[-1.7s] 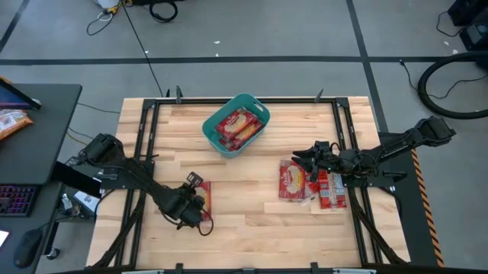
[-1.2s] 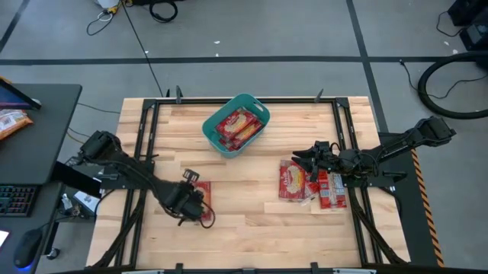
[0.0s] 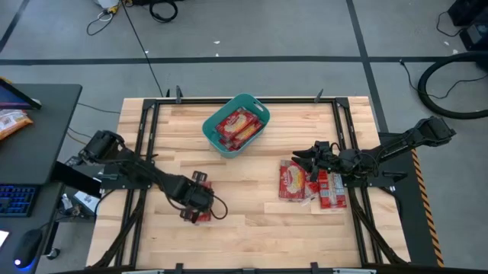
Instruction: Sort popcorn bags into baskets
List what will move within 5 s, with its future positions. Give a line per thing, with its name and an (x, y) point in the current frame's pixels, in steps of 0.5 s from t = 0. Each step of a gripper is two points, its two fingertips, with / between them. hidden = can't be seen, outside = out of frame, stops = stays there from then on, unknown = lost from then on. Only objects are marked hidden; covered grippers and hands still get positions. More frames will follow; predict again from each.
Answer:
red popcorn bag: (199, 202) (200, 204) (199, 203) (199, 203) (199, 203) (199, 203) (201, 201) (203, 198) (207, 197) (210, 195) (216, 188)
robot's left gripper: (201, 196)/(200, 200) (203, 197)/(203, 197) (199, 195)/(199, 195) (192, 202)/(189, 207) (180, 209)/(175, 213) (187, 214)/(183, 217) (192, 213)/(188, 216) (195, 212)/(195, 212) (198, 210)/(198, 210) (201, 205)/(201, 206) (207, 197)/(207, 197)
robot's right gripper: (291, 157)/(293, 152) (291, 157)/(293, 152) (291, 157)/(293, 152) (291, 157)/(293, 152) (291, 157)/(293, 152) (291, 157)/(293, 152) (291, 157)/(293, 152) (291, 157)/(293, 152) (291, 157)/(293, 152) (293, 152)/(294, 148) (289, 147)/(289, 141)

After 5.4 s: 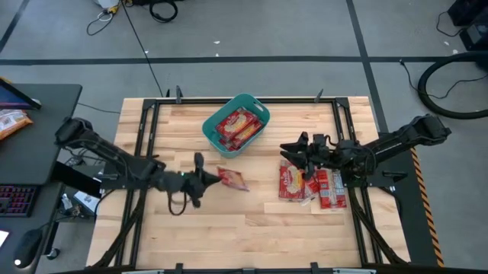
red popcorn bag: (233, 180) (240, 140) (243, 124) stops
red popcorn bag: (292, 180) (292, 180) (292, 180) (292, 180) (292, 180) (292, 180) (292, 180) (292, 180) (291, 180) (280, 175) (263, 142)
robot's left gripper: (222, 179)/(222, 179) (235, 136)/(235, 136) (232, 109)/(233, 112) (230, 127)/(230, 134) (223, 141)/(224, 148) (223, 166)/(222, 172) (222, 166)/(221, 173) (222, 173)/(220, 179) (225, 174)/(223, 181) (224, 175)/(222, 181) (220, 170)/(219, 177)
robot's right gripper: (280, 151)/(280, 145) (277, 155)/(276, 148) (277, 156)/(276, 149) (266, 168)/(265, 162) (260, 177)/(263, 170) (290, 166)/(296, 161) (299, 166)/(308, 160) (295, 166)/(302, 162) (300, 167)/(302, 166) (285, 159)/(285, 158) (257, 143)/(257, 143)

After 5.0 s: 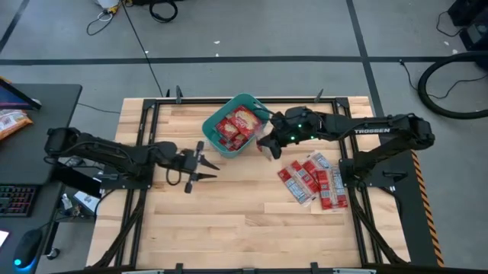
red popcorn bag: (263, 142) (233, 126) (227, 129) stops
red popcorn bag: (299, 183) (299, 183) (299, 183) (299, 183) (299, 183) (299, 183) (299, 183) (285, 182) (263, 180) (250, 180) (252, 180)
red popcorn bag: (332, 190) (332, 190) (332, 190) (332, 190) (332, 190) (332, 190) (332, 190) (317, 188) (294, 184) (285, 182) (285, 182)
robot's left gripper: (220, 170)/(219, 177) (205, 166)/(203, 173) (204, 166)/(202, 173) (204, 167)/(202, 174) (205, 165)/(203, 172) stops
robot's right gripper: (257, 143)/(257, 143) (228, 126)/(228, 126) (224, 119)/(224, 119) (245, 121)/(246, 119) (259, 125)/(262, 122) (267, 155)/(270, 150) (303, 181)/(307, 178) (326, 176)/(331, 172) (275, 175)/(279, 172) (252, 176)/(255, 172) (257, 185)/(259, 181)

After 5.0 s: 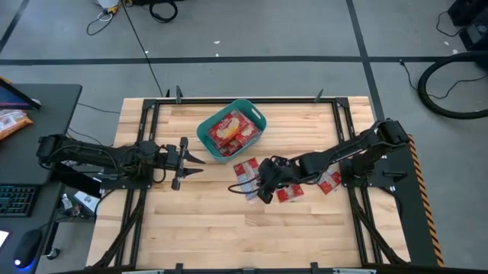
red popcorn bag: (285, 182) (287, 182) (288, 182) (289, 182) (289, 181) (289, 180) (285, 180) (261, 172) (237, 149) (226, 136) (227, 142)
robot's right gripper: (257, 185)/(259, 181) (269, 178)/(272, 173) (272, 183)/(277, 175) (289, 191)/(293, 182) (277, 190)/(282, 180) (281, 189)/(283, 184) (282, 188)/(282, 188) (260, 176)/(260, 176) (230, 149)/(230, 149) (225, 129)/(225, 129) (216, 135)/(219, 132)

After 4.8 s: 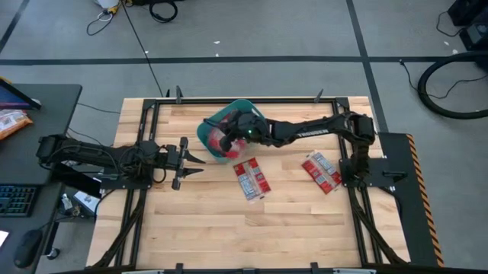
red popcorn bag: (322, 173) (322, 173) (322, 173) (322, 173) (322, 173) (322, 173) (322, 173) (322, 173) (322, 173) (318, 173) (301, 173)
robot's right gripper: (218, 127)/(220, 125) (225, 139)/(227, 136) (245, 154)/(247, 150) (244, 159)/(246, 156) (239, 153)/(241, 150) (244, 129)/(247, 126) (237, 132)/(239, 128) (238, 168)/(240, 164) (285, 177)/(288, 174) (319, 172)/(321, 169) (314, 173)/(316, 170)

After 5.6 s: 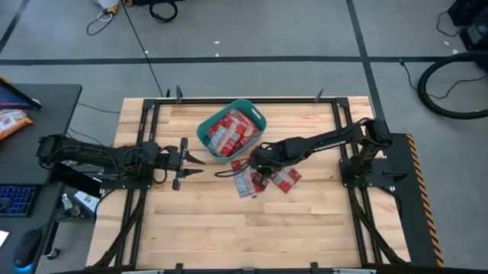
red popcorn bag: (281, 173) (281, 173) (281, 173) (281, 173) (279, 172) (279, 171) (281, 171) (280, 172) (275, 172) (271, 171) (266, 170)
robot's right gripper: (260, 172)/(262, 168) (262, 174)/(264, 170) (264, 178)/(266, 174) (270, 177)/(276, 168) (272, 180)/(278, 172) (273, 181)/(277, 174) (278, 181)/(280, 177) (277, 179)/(277, 179) (267, 174)/(267, 174) (251, 181)/(253, 175) (260, 184)/(264, 173)

